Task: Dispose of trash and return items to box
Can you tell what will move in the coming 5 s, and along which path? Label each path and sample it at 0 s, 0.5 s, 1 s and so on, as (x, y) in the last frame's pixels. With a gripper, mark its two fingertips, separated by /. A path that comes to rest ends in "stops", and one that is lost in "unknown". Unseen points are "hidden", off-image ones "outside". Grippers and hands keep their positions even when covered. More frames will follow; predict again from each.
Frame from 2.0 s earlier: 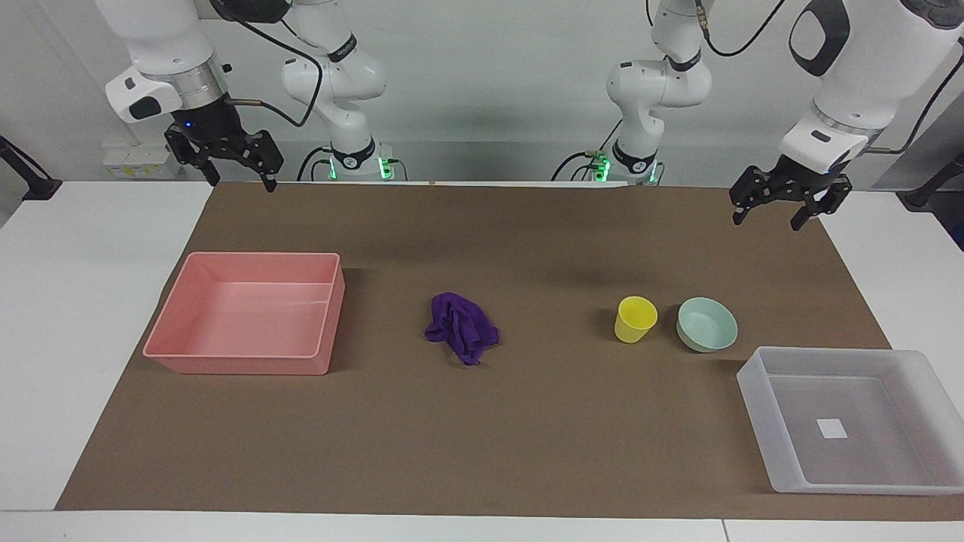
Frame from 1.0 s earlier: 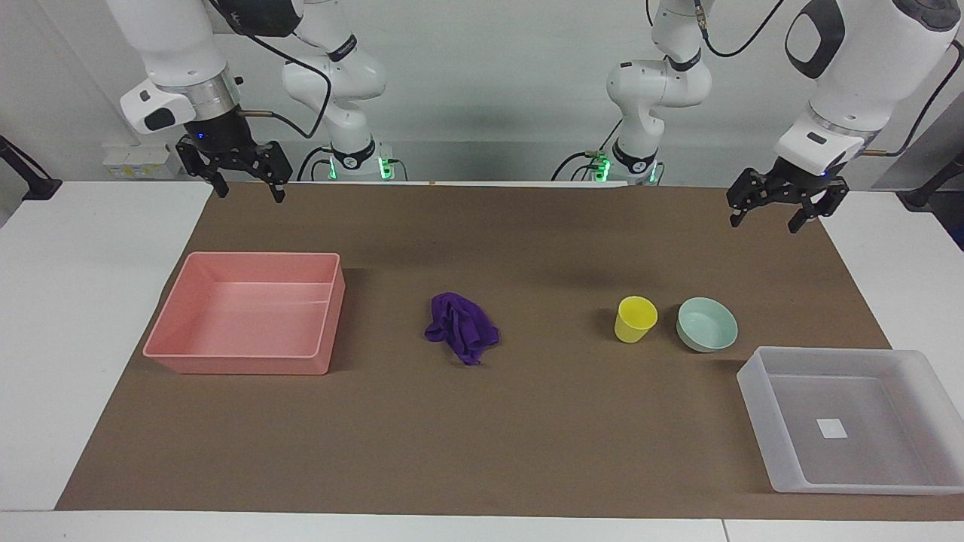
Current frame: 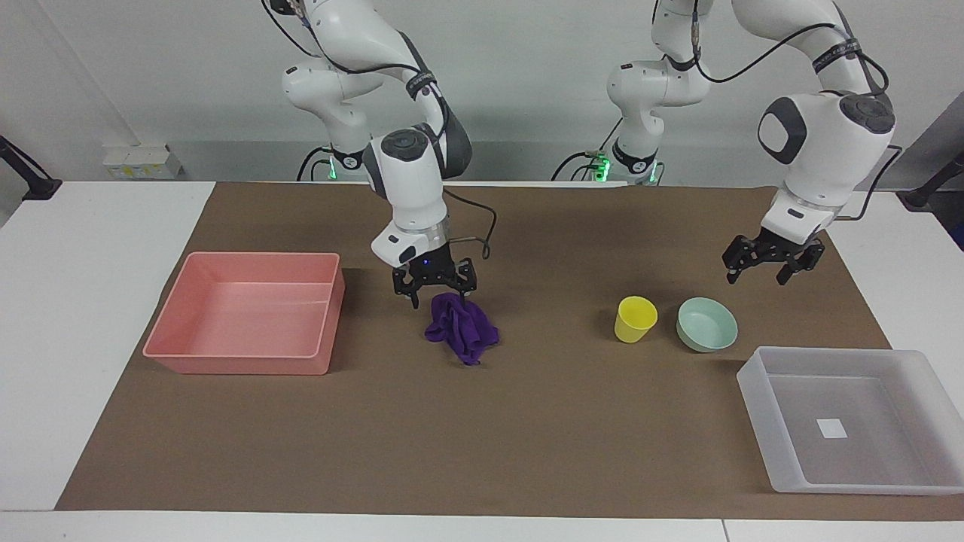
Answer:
purple cloth: (461, 327) (462, 328) (462, 329) (430, 312) (358, 288) (268, 270) (258, 297) (266, 317) stops
pale green bowl: (706, 324) (706, 324) (706, 324) (703, 322) (733, 329) (794, 346) (847, 395) (847, 418) (828, 421) stops
robot's left gripper: (733, 282)/(779, 282) (716, 305)/(758, 304) (705, 327)/(743, 325) (715, 329)/(726, 329) (754, 311)/(754, 311) (826, 338)/(827, 338) (884, 392)/(885, 391) (878, 413)/(879, 413) (853, 415)/(854, 415) (842, 413)/(858, 409) (833, 378)/(881, 371)
robot's right gripper: (417, 305)/(461, 303) (435, 327)/(476, 323) (447, 334)/(464, 332) (423, 314)/(428, 314) (343, 265)/(349, 266) (240, 255)/(246, 256) (242, 302)/(247, 303) (252, 324)/(261, 325) (235, 313)/(276, 320) (245, 278)/(291, 287) (205, 186)/(256, 196)

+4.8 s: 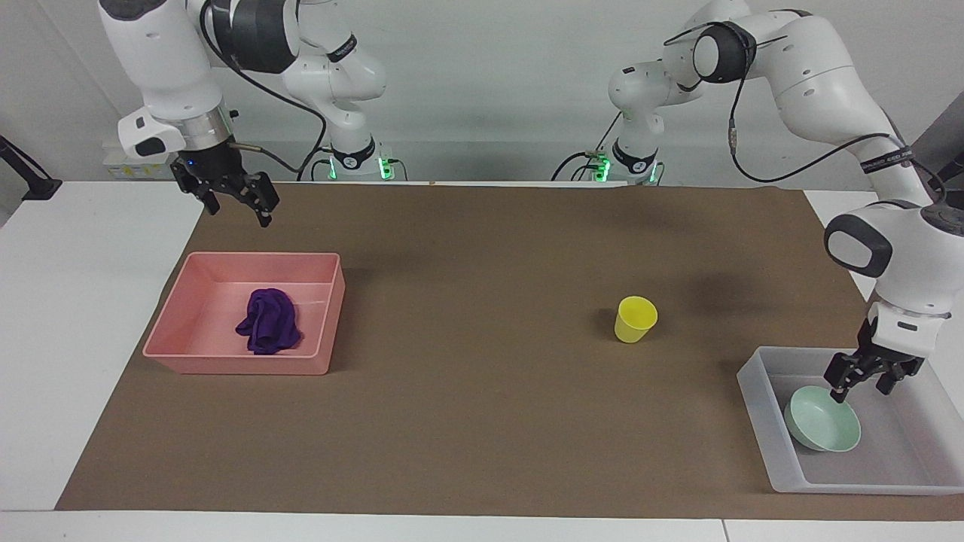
yellow cup: (636, 319) (636, 319) (636, 319) (636, 319) (636, 319) (714, 336) (808, 362) (839, 393) (839, 407) (830, 408) (828, 407)
robot's left gripper: (840, 397)/(883, 389) (786, 339)/(835, 338) (682, 323)/(727, 326) (640, 318)/(681, 322) (647, 324)/(655, 325) (717, 331)/(719, 331) (829, 355)/(831, 355) (876, 391)/(877, 391) (859, 402)/(860, 402) (839, 402)/(855, 397) (817, 377)/(867, 375)
robot's right gripper: (216, 209)/(264, 220) (198, 182)/(248, 192) stops

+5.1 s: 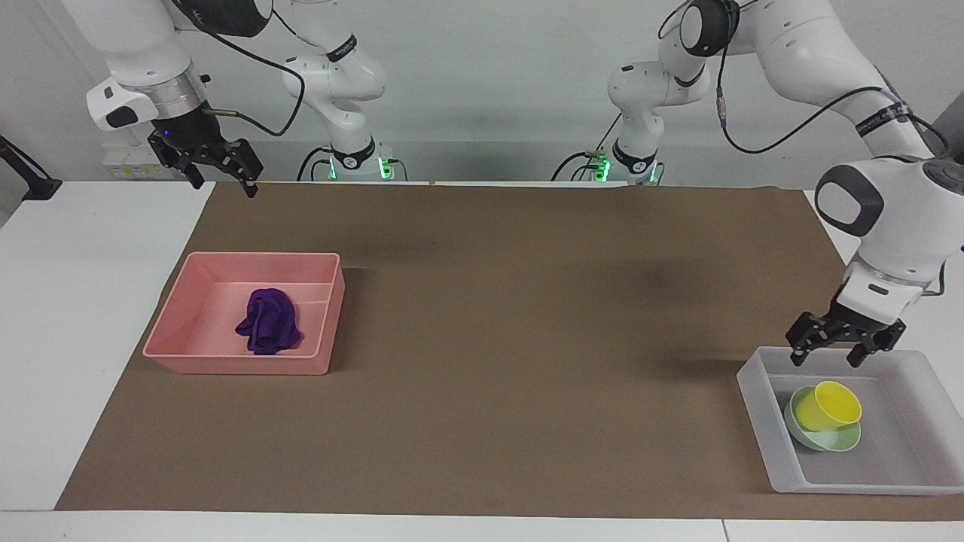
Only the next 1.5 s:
robot's left gripper: (799, 362)/(851, 362) (716, 288)/(769, 298) (730, 232)/(786, 243) (733, 230)/(788, 240)
robot's right gripper: (201, 185)/(251, 193) (213, 183)/(265, 190) stops

